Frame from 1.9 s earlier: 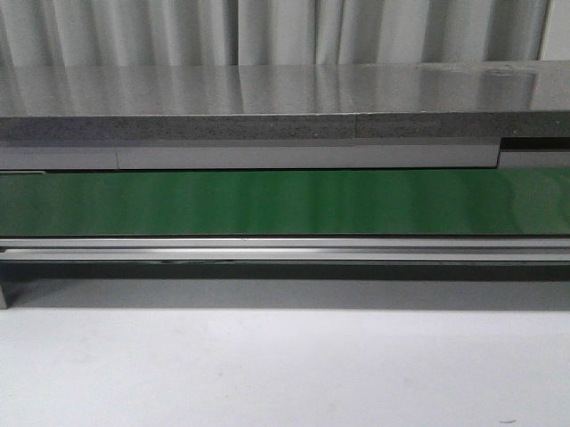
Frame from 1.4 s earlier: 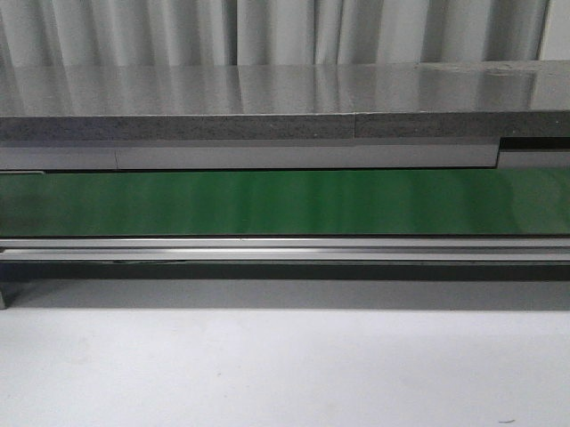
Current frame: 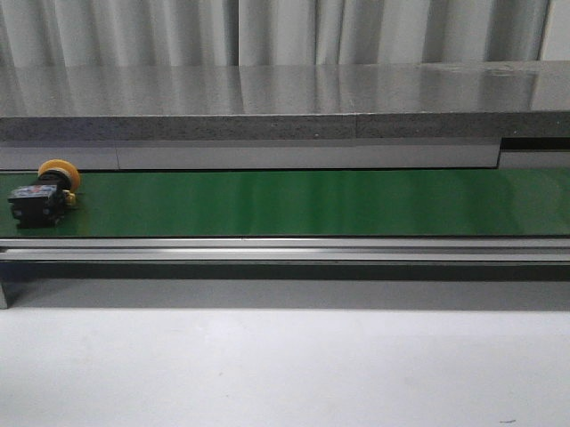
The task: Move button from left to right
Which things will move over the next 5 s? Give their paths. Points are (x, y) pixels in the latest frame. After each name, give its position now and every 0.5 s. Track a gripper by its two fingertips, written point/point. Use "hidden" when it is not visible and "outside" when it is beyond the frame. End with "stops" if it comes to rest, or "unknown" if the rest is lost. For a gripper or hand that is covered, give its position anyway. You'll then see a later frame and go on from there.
yellow and black push button: (45, 193) (89, 193) (130, 193) (173, 194) (218, 193) (263, 193) (309, 192) (354, 192) (400, 191) (444, 191) (475, 191)
robot's right gripper: outside outside outside outside outside outside outside outside outside (449, 144)/(508, 146) (448, 206)/(500, 202)

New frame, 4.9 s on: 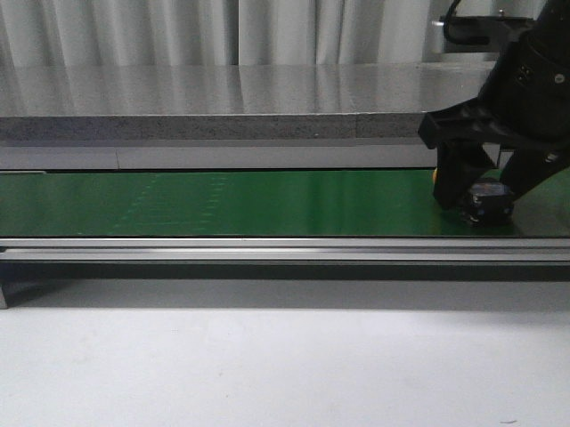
robot's right gripper: (444, 199)/(499, 196) (464, 204)/(506, 201) outside outside outside outside outside outside outside outside outside

